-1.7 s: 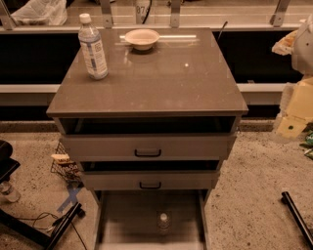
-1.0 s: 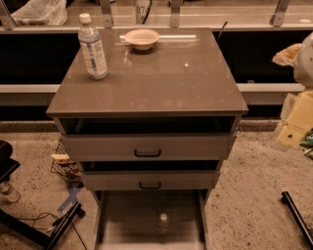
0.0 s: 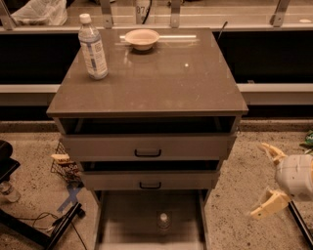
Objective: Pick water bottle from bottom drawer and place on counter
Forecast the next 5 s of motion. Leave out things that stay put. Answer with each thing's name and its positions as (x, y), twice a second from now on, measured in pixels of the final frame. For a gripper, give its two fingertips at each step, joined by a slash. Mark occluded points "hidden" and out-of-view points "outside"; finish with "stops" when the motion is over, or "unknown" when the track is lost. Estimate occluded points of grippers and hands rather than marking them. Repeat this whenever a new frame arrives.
robot gripper: (260, 145)/(249, 215) (253, 166)/(241, 236) (246, 176)/(233, 245) (236, 182)/(224, 247) (219, 189)/(210, 248) (203, 197)/(195, 248) (194, 200)/(189, 248) (189, 200)/(184, 248) (181, 199)/(175, 246) (175, 196)/(169, 240) (174, 196)/(169, 240)

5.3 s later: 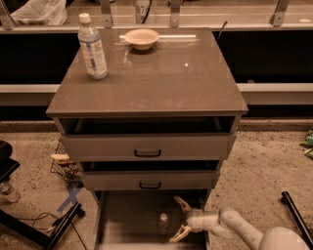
clear water bottle with white cap: (163, 223) (163, 223) (163, 223) (163, 223) (162, 223) (164, 221) (165, 219) (176, 208) (189, 190) (201, 181) (218, 175)
robot gripper: (174, 197)/(170, 241) (170, 201)/(169, 245) (163, 206)/(162, 241) (158, 212)/(157, 231) (157, 215)/(156, 228) (159, 212)/(158, 226) (160, 209)/(159, 224) (172, 195)/(170, 210) (186, 176)/(183, 189) (197, 165)/(194, 180) (213, 159)/(211, 175)

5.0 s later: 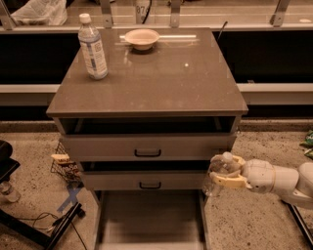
clear water bottle with white cap: (218, 175) (220, 167) (228, 146) (238, 110) (241, 63) (224, 43) (216, 38) (208, 43) (200, 46) (194, 48) (192, 51)
robot gripper: (213, 159)/(211, 175) (216, 151)/(213, 166) (224, 129)/(220, 144) (234, 92)/(229, 107) (236, 45)/(231, 62) (217, 26)/(213, 40) (208, 22)/(205, 36) (200, 28)/(197, 40) (192, 31)/(190, 42) (186, 32)/(184, 42) (185, 36)/(182, 45)

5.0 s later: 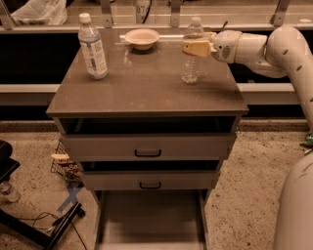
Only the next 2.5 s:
robot gripper: (185, 36)/(182, 45) (184, 37)/(182, 47) (183, 38)/(181, 48) (184, 36)/(180, 52) (185, 34)/(179, 56) (186, 33)/(178, 59)

